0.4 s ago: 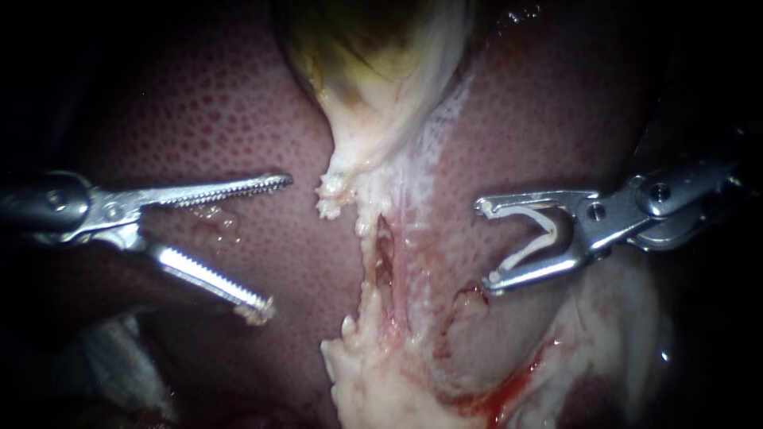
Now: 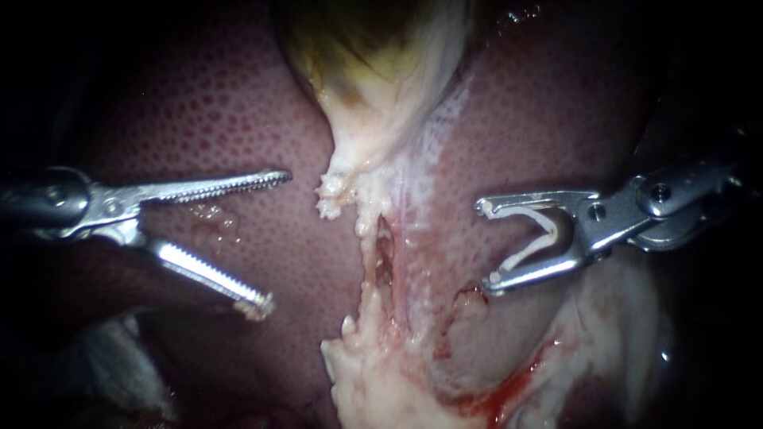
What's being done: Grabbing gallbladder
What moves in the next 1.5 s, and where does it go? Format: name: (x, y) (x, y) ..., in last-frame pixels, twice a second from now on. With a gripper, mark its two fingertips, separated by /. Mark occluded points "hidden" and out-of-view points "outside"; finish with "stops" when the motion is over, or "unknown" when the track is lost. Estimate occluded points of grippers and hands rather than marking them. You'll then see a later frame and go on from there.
left gripper: (290, 175)/(267, 307) (314, 131)/(305, 254) (346, 155)/(360, 219) (340, 173)/(344, 199)

